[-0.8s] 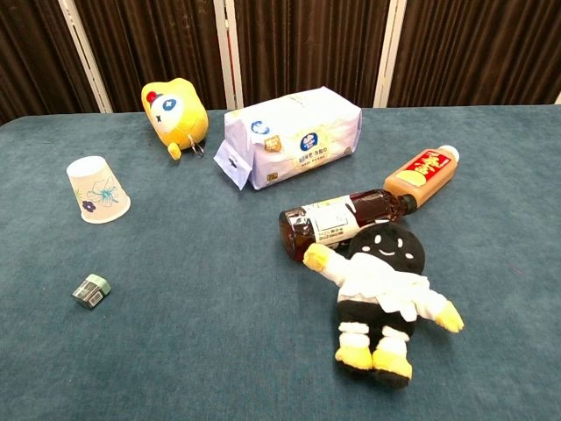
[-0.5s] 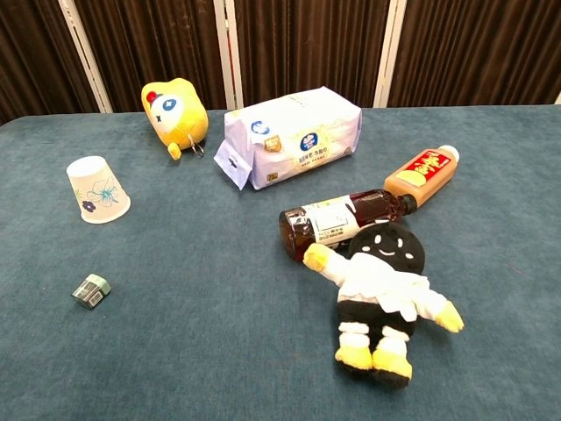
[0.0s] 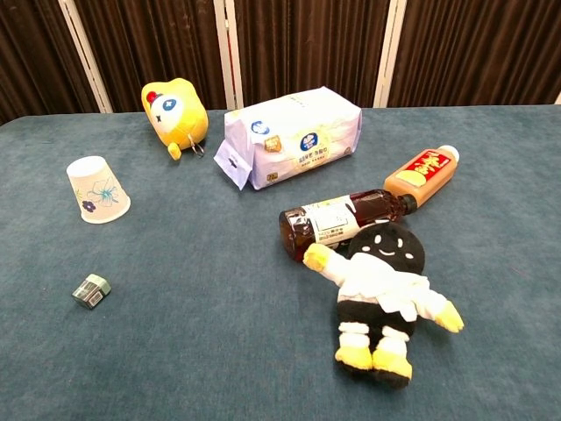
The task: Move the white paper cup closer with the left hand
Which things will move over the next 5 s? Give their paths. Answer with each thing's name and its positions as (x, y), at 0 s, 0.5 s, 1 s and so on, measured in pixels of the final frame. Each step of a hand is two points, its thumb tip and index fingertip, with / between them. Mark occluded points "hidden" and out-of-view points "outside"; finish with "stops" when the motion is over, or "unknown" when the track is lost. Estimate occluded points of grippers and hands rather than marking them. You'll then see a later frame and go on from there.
white paper cup with flower print: (98, 190) (98, 190) (98, 190) (98, 190) (98, 190) (97, 196) (101, 225) (94, 248) (80, 262) (81, 275) (83, 278)
left robot hand: outside outside (56, 174)/(77, 95) (80, 183)/(96, 126) (95, 186)/(106, 146) (99, 185)/(100, 161) (97, 215)/(108, 188) (86, 238)/(104, 208) (73, 253)/(94, 220) (67, 267)/(102, 208) (50, 274)/(107, 170)

